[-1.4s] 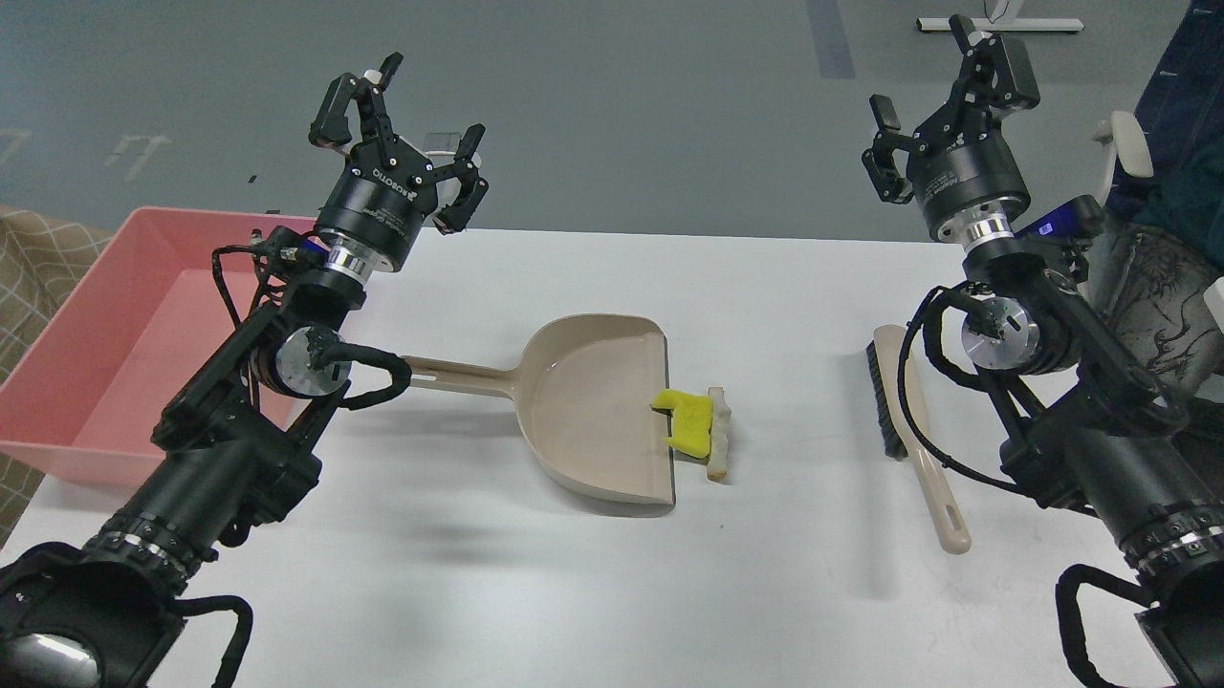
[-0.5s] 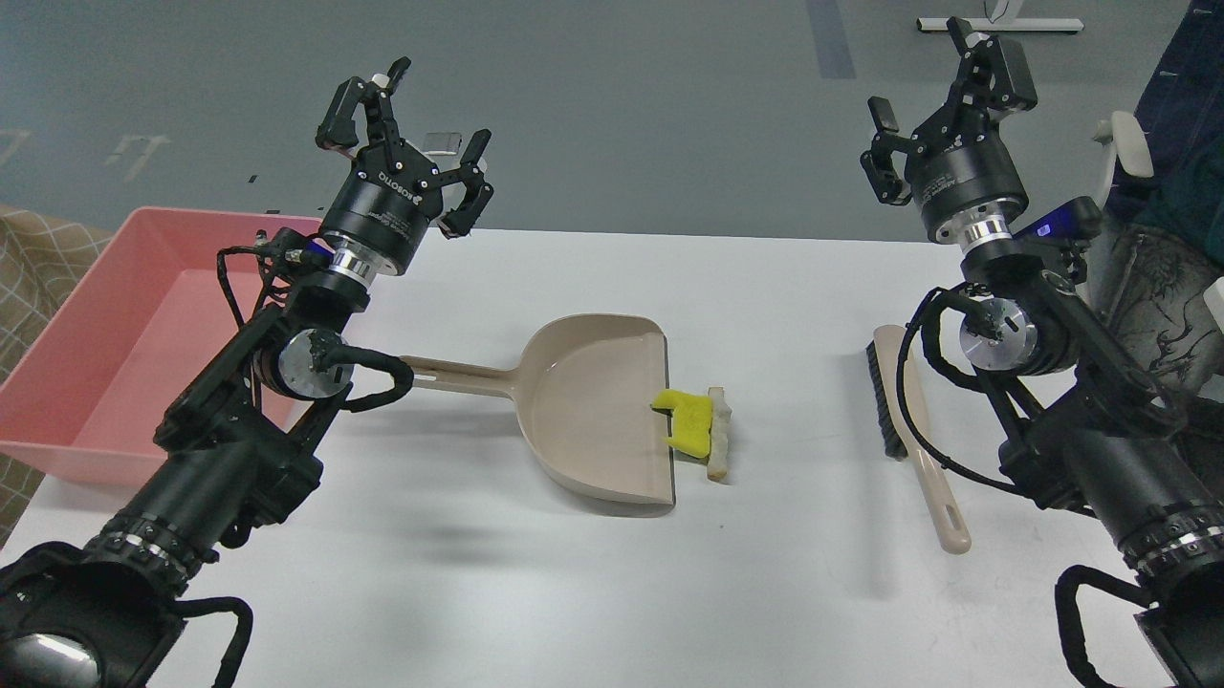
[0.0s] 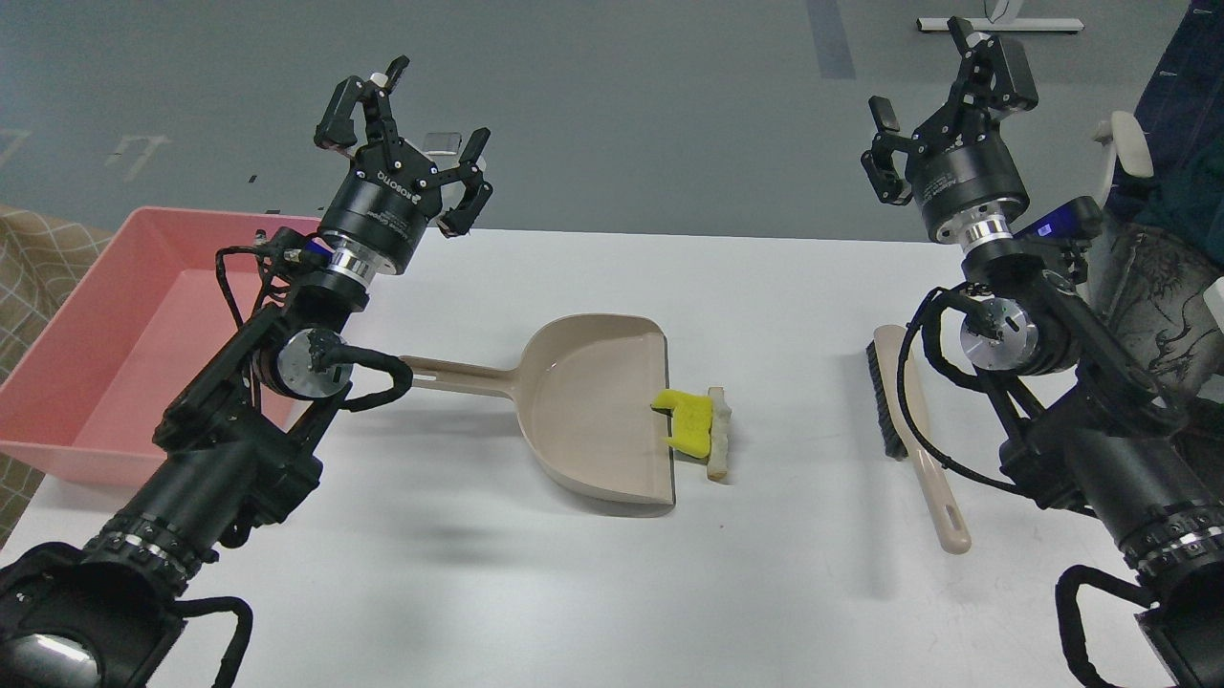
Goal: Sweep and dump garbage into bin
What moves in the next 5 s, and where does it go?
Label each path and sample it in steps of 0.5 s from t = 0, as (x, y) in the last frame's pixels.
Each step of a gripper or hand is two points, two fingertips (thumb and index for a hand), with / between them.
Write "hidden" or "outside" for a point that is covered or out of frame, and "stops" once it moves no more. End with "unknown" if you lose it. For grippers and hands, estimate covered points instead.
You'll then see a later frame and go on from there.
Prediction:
robot's left gripper: (404, 65)/(480, 130) (405, 69)/(480, 134) (371, 64)/(449, 128) (345, 49)/(419, 116) (369, 57)/(439, 125) (372, 62)/(439, 131) (384, 47)/(451, 118) (407, 60)/(470, 132) (394, 68)/(449, 151) (412, 244)/(416, 301) (427, 364)/(428, 417)
robot's right gripper: (957, 23)/(881, 95) (957, 28)/(881, 100) (963, 35)/(888, 105) (971, 46)/(899, 116) (961, 51)/(889, 120) (963, 64)/(893, 133) (963, 61)/(892, 130) (959, 70)/(890, 138) (944, 73)/(880, 142) (939, 82)/(877, 151) (959, 78)/(900, 149)

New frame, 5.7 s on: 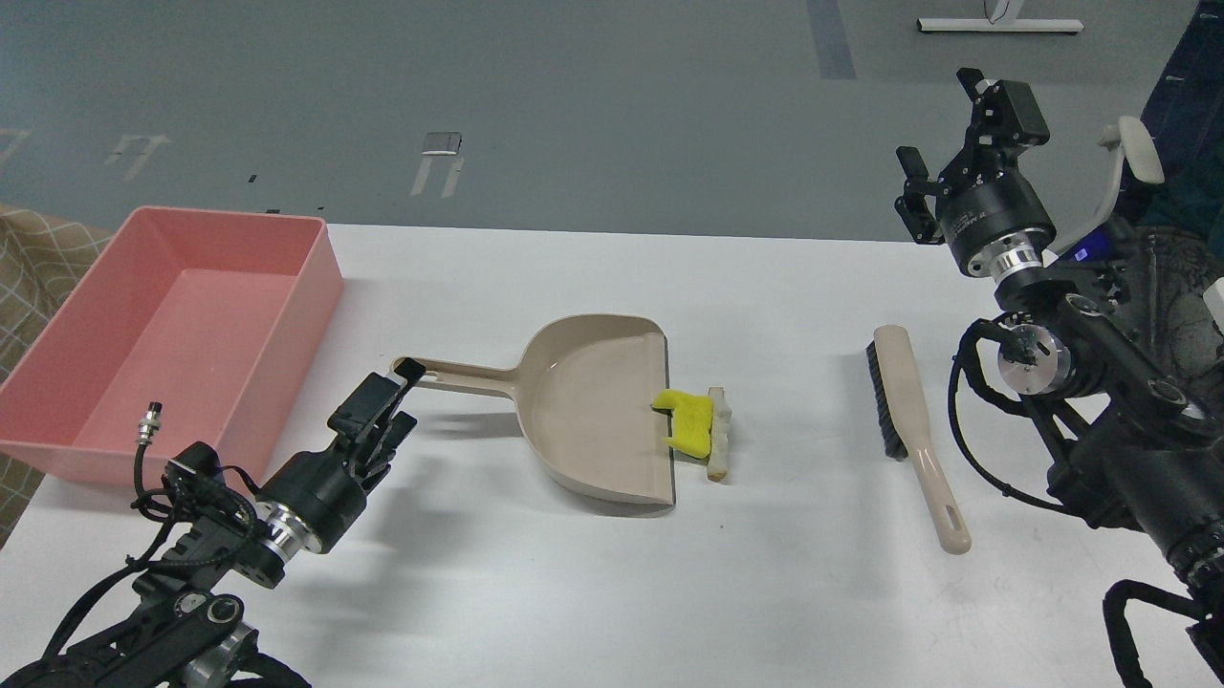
robot's left gripper: (416, 368)/(410, 416) (417, 345)/(410, 395) (428, 343)/(420, 392) (441, 335)/(434, 373) (445, 345)/(443, 361) (446, 352)/(446, 352) (449, 331)/(449, 331) (452, 332)/(452, 332) (460, 334)/(460, 334) (459, 332)/(459, 332) (472, 350)/(472, 350)
robot's right gripper: (966, 74)/(907, 146) (968, 74)/(908, 146) (968, 72)/(908, 144) (968, 71)/(908, 143) (968, 71)/(907, 143) (968, 71)/(908, 143) (962, 114)/(944, 190) (1004, 316)/(1043, 361) (985, 433)/(1042, 466) (924, 474)/(982, 497) (911, 479)/(968, 500)

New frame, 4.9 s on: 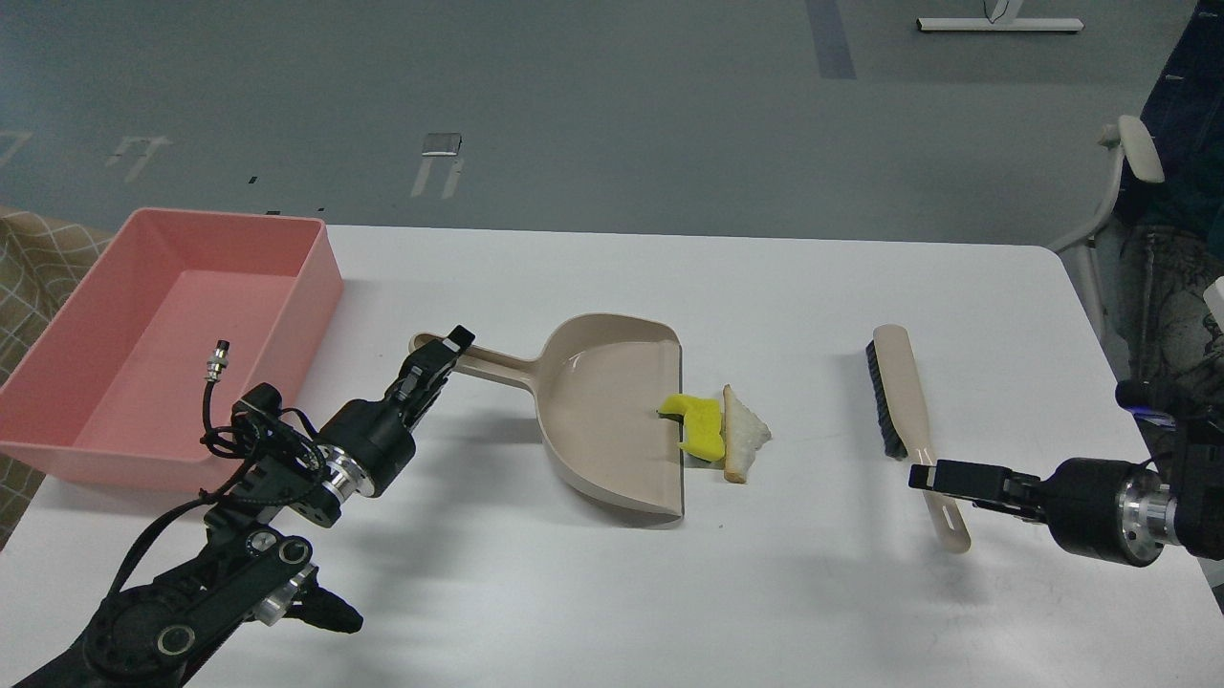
beige dustpan: (587, 409) (593, 415) (593, 415) (589, 416) (583, 417) (578, 418) (579, 417) (581, 417) (582, 414) (577, 377) (507, 278)
beige hand brush: (912, 426) (912, 426) (912, 426) (890, 436) (858, 449) (827, 462) (747, 456) (677, 437) (666, 390) (759, 336) (937, 270)
yellow sponge piece: (698, 426) (700, 426) (700, 426) (699, 426) (698, 426) (696, 426) (651, 432) (596, 415) (572, 391) (570, 362) (489, 271)
triangular bread slice: (742, 434) (742, 434) (742, 434) (742, 434) (742, 434) (742, 434) (697, 438) (641, 431) (626, 421) (628, 381) (551, 284)
robot's left gripper: (468, 345)/(468, 345) (473, 354)/(473, 354) (474, 352)/(474, 352) (474, 351)/(474, 351) (461, 350)/(461, 350) (457, 350)/(457, 350) (461, 350)/(461, 350) (461, 350)/(461, 350) (463, 349)/(463, 349) (442, 330)/(442, 330) (343, 251)/(343, 251)
robot's right gripper: (912, 479)/(970, 500) (902, 487)/(941, 501) (902, 492)/(937, 504) (925, 500)/(925, 500) (891, 512)/(891, 512) (849, 542)/(849, 542) (769, 546)/(769, 546) (679, 517)/(679, 517) (681, 468)/(681, 468) (785, 412)/(785, 412) (933, 361)/(933, 361)

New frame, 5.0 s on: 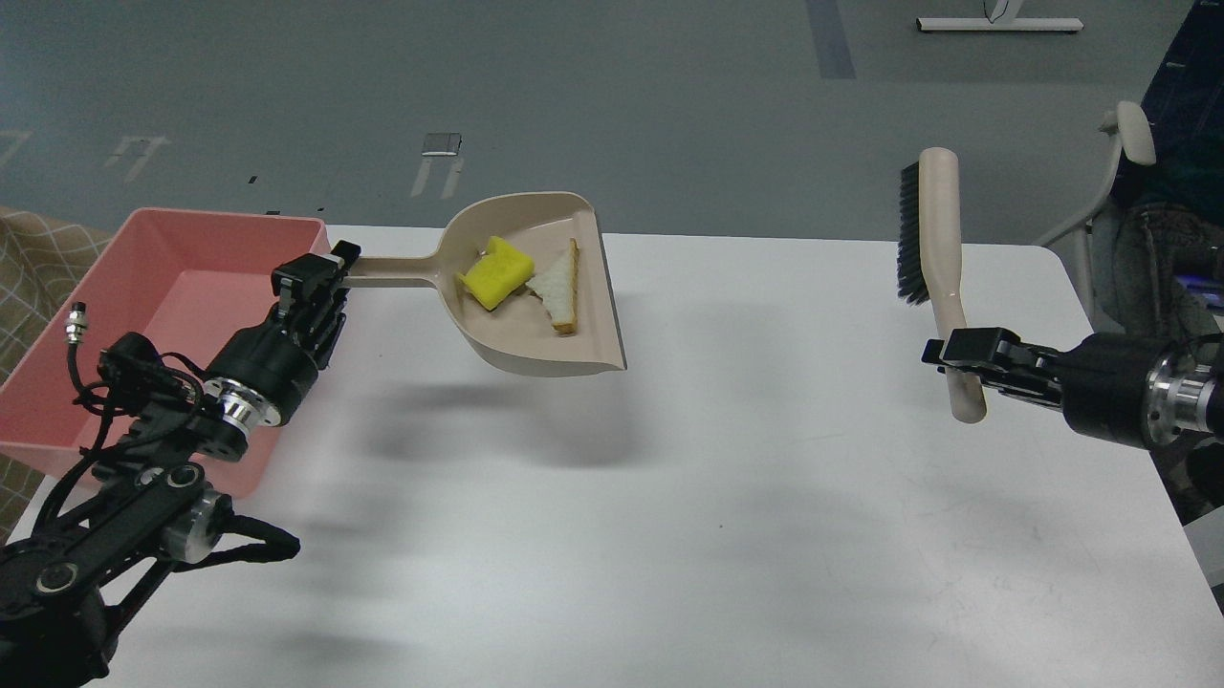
beige dustpan: (513, 281) (279, 183) (126, 201) (94, 238) (141, 187) (254, 121) (417, 125) (559, 275) (538, 366) (558, 384) (577, 402)
beige hand brush: (937, 269) (919, 307) (884, 315) (873, 321) (874, 329) (876, 341) (874, 354) (874, 364) (868, 398) (869, 415) (870, 433)
yellow sponge piece: (495, 273) (258, 182) (103, 202) (90, 243) (137, 285) (199, 329) (243, 359) hidden (243, 359) stops
triangular bread slice: (557, 287) (334, 180) (187, 202) (165, 259) (183, 287) (210, 312) (228, 329) hidden (228, 329) stops
hand on the left: outside outside outside outside outside outside (1080, 205)/(1051, 210) (1012, 167)/(978, 166) (974, 128)/(940, 120) (942, 120)/(908, 112) (910, 113)/(877, 104)
robot's left gripper: (347, 253)/(347, 253) (74, 174)/(74, 174) outside outside outside outside (217, 41)/(217, 41) (418, 203)/(418, 203) (418, 288)/(418, 288) (464, 322)/(464, 322) (477, 324)/(459, 350)
robot's right gripper: (932, 360)/(932, 360) (920, 394)/(920, 394) (881, 401)/(881, 401) (871, 406)/(871, 406) (867, 402)/(867, 402) (871, 411)/(871, 411) (877, 438)/(877, 438) (875, 447)/(875, 447) (874, 479)/(874, 479) (878, 504)/(878, 504) (873, 519)/(884, 525)

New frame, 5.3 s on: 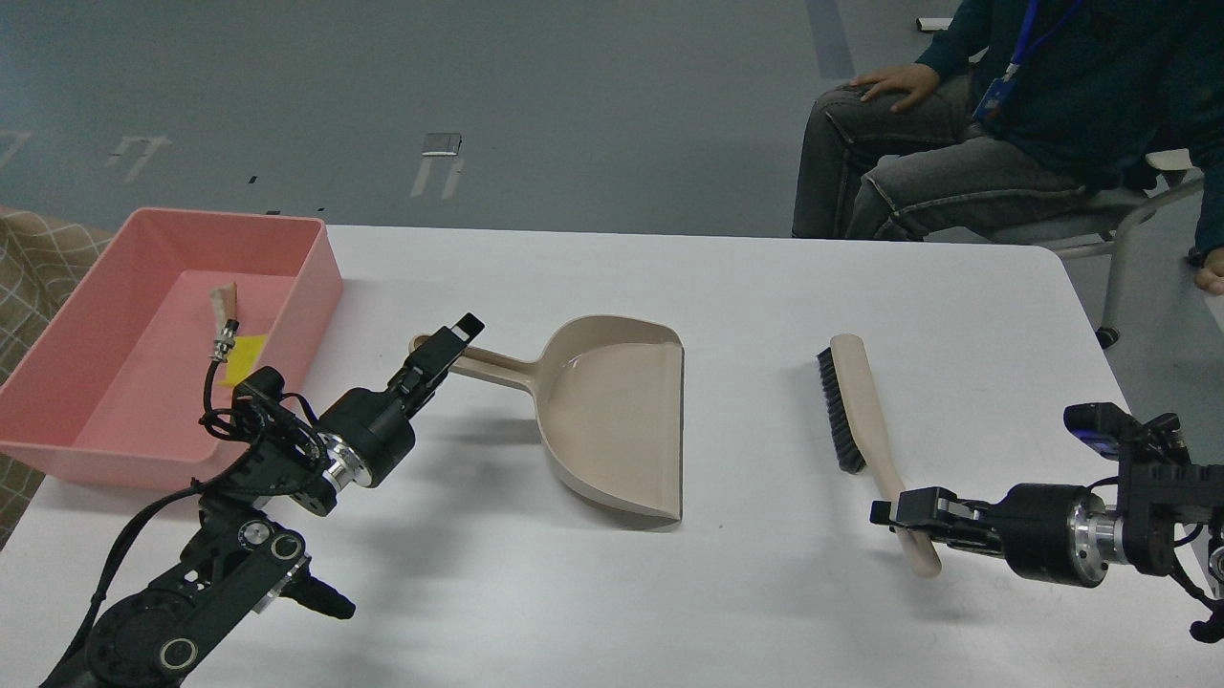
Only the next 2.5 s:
hand on the left: (893, 109)/(861, 99) (834, 117)/(802, 113) (774, 125)/(742, 127) (706, 140)/(677, 144) (663, 165)/(637, 174) (624, 189)/(601, 204)
hand on the right: (1197, 281)/(1209, 292) (1120, 264)/(1130, 277) (1014, 241)/(1023, 256) (918, 227)/(925, 242) (824, 221)/(844, 240) (725, 212)/(761, 237)
robot's left gripper: (476, 321)/(452, 358) (471, 351)/(445, 389) (468, 420)/(445, 457) (466, 441)/(451, 476) (238, 247)/(295, 310) (181, 54)/(260, 136)
robot's right gripper: (869, 513)/(894, 526) (874, 490)/(926, 519) (934, 452)/(988, 485) (984, 401)/(1036, 437) (1053, 245)/(1088, 291) (1074, 79)/(1052, 159)

